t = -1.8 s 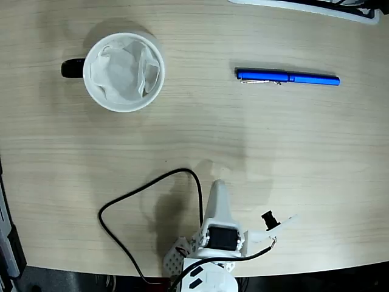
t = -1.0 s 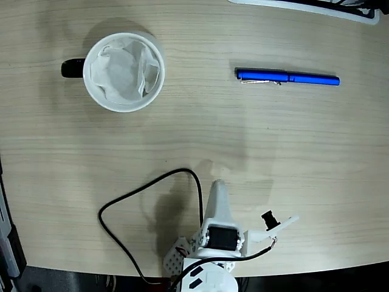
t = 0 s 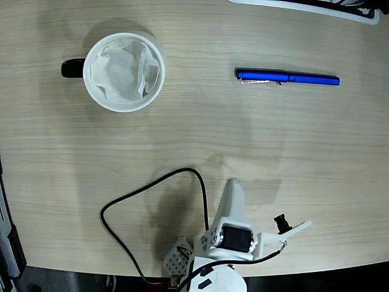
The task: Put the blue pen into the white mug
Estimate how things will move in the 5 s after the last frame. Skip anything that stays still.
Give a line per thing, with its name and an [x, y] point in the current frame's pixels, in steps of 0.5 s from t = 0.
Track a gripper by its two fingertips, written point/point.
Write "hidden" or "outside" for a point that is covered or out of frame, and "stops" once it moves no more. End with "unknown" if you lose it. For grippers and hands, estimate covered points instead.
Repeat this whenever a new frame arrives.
blue pen: [288, 77] [288, 77] [288, 77] [288, 77] [288, 77] [288, 77] [288, 77] [288, 77] [291, 81] [282, 84] [223, 88]
gripper: [232, 181]/[232, 181] [253, 170]/[253, 170] [274, 153]/[274, 153] [284, 127]/[288, 113] [279, 110]/[286, 82] [266, 100]/[270, 72] [261, 95]/[264, 68] [264, 86]/[266, 72] [264, 85]/[265, 79] [263, 84]/[265, 78] [208, 92]/[212, 86]

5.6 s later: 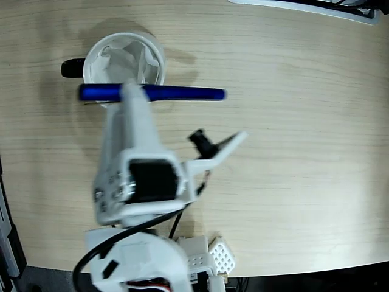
blue pen: [152, 93] [85, 107] [84, 102] [98, 82] [111, 55] [113, 50] stops
gripper: [112, 95]/[116, 91] [43, 123]/[49, 120] [63, 105]/[69, 101] [75, 102]/[99, 88] [104, 113]/[104, 113] [173, 135]/[173, 135] [206, 168]/[206, 168] [212, 183]/[212, 183] stops

